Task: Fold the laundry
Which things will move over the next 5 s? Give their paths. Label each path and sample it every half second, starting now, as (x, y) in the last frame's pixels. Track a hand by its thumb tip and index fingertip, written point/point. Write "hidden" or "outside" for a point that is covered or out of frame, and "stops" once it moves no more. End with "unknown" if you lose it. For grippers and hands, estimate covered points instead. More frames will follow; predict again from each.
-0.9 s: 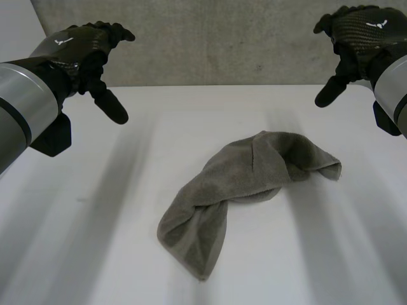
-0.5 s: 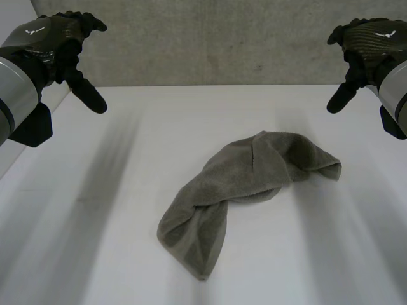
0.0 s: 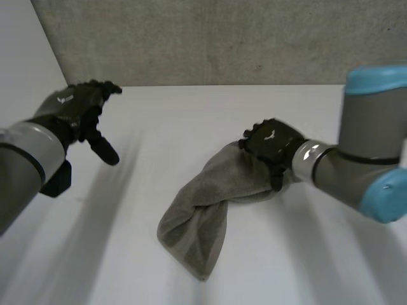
gray towel: (237, 187) (234, 181) (238, 194) (240, 196) (225, 184) (223, 191) (211, 149) (180, 62) (189, 121) (200, 173) (202, 174)
left hand: (115, 161)/(121, 91) (142, 191)/(148, 126) (185, 227)/(189, 177) (185, 252)/(192, 213) (161, 173)/(170, 150) (144, 144)/(155, 130) (127, 120)/(139, 105) (100, 46)/(111, 28) (117, 128)/(125, 112) (129, 192)/(135, 178) (124, 189)/(132, 174)
right hand: (277, 188)/(241, 146) (251, 119)/(233, 90) (258, 139)/(240, 109) (258, 145)/(240, 116) (261, 173)/(241, 145) (259, 182)/(232, 141) outside outside outside (281, 177)/(260, 138) (283, 168)/(262, 137)

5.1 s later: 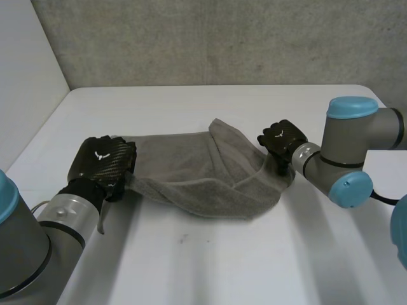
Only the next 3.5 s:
gray towel: (202, 174) (203, 159) (210, 156) (207, 41) (207, 151) (211, 157) (211, 160) (218, 193)
left hand: (124, 189)/(132, 174) (114, 176)/(121, 162) (97, 105)/(107, 91) outside (121, 170)/(129, 156) (110, 199)/(120, 178) (101, 207)/(111, 189) (70, 215)/(92, 188)
right hand: (282, 173)/(261, 143) (307, 117)/(294, 93) (360, 102)/(342, 79) outside (312, 180)/(296, 154) (348, 183)/(341, 166) (351, 183)/(343, 166) (380, 220)/(356, 197)

